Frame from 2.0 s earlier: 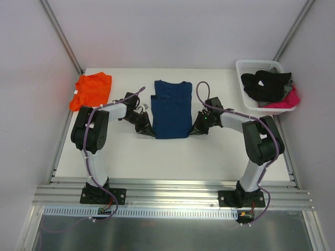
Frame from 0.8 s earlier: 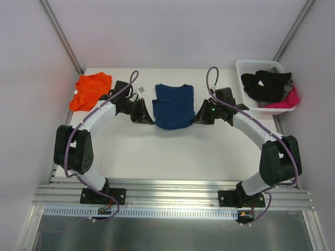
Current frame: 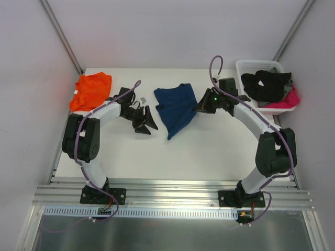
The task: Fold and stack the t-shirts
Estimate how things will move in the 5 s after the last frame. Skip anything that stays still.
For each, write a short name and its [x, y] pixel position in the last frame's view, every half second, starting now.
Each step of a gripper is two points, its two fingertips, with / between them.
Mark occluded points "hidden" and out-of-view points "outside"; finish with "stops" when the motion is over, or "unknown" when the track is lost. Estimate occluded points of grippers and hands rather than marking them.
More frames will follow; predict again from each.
robot's left gripper: [151, 132]/[158, 128] [162, 134]/[167, 131] [160, 134]/[165, 135] [165, 138]/[168, 140] [166, 135]/[170, 137] [170, 138]/[173, 140] [172, 140]/[173, 140] [171, 138]/[171, 138] [166, 131]/[174, 136] [167, 138]/[173, 142] [171, 139]/[172, 140]

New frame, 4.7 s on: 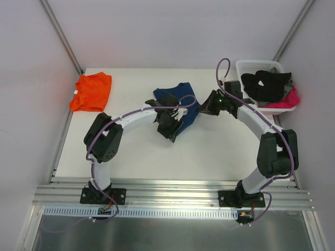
navy blue t-shirt: [177, 108] [177, 108] [179, 110] [178, 111] [177, 110] [175, 106] [173, 101] [173, 95] stops
robot's left gripper: [168, 138]/[174, 142] [172, 139]/[172, 140] [168, 133]/[168, 133] [163, 132]/[164, 132] [159, 112]/[159, 112] [157, 102]/[157, 102] [154, 93]/[155, 93] [155, 87]/[155, 87] [138, 82]/[153, 86] [144, 85]/[158, 84] [148, 97]/[160, 93]
robot's right gripper: [197, 110]/[197, 110] [197, 110]/[197, 110] [199, 114]/[199, 114] [196, 110]/[196, 110] [189, 98]/[189, 98] [185, 91]/[185, 91] [185, 89]/[185, 89] [186, 86]/[186, 86] [182, 82]/[194, 85] [182, 83]/[194, 87] [169, 85]/[179, 91]

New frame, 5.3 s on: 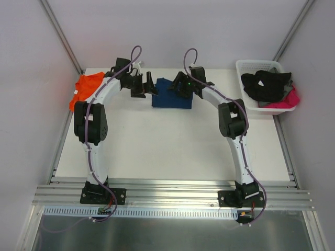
navy blue t-shirt: [172, 94] [173, 100] [174, 104] [174, 104] [170, 103] [152, 97] [123, 89] [101, 76] [96, 85] [95, 88] [96, 84]
robot's left gripper: [145, 96]/[158, 93] [147, 104]/[157, 99] [154, 105]/[162, 97] [164, 107]/[168, 102] [166, 109]/[167, 108] [145, 96]/[146, 96] [115, 88]/[116, 88] [97, 74]/[98, 74] [90, 85]/[91, 84] [84, 90]/[86, 89] [86, 84]/[88, 84]
robot's right gripper: [167, 90]/[176, 96] [168, 96]/[178, 102] [169, 98]/[178, 105] [168, 99]/[178, 105] [168, 99]/[178, 105] [187, 83]/[197, 88] [188, 87]/[199, 92] [188, 87]/[199, 92] [186, 90]/[197, 96] [185, 95]/[197, 100] [182, 96]/[193, 101]

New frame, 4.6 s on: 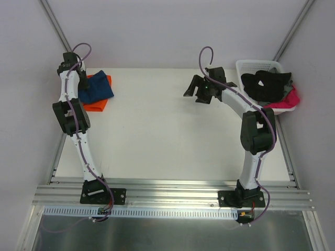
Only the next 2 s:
navy blue t-shirt: [94, 88] [96, 83] [92, 82] [91, 83] [90, 84]
folded orange t-shirt: [92, 93] [93, 88] [92, 86] stops
robot's left gripper: [84, 90]/[86, 90] [87, 82]/[89, 82] [80, 80]/[87, 81] [72, 79]/[89, 80] [127, 67]/[146, 71]
robot's right gripper: [184, 95]/[196, 101] [182, 96]/[193, 101] [182, 96]/[193, 101] [182, 96]/[194, 101] [199, 85]/[217, 83]

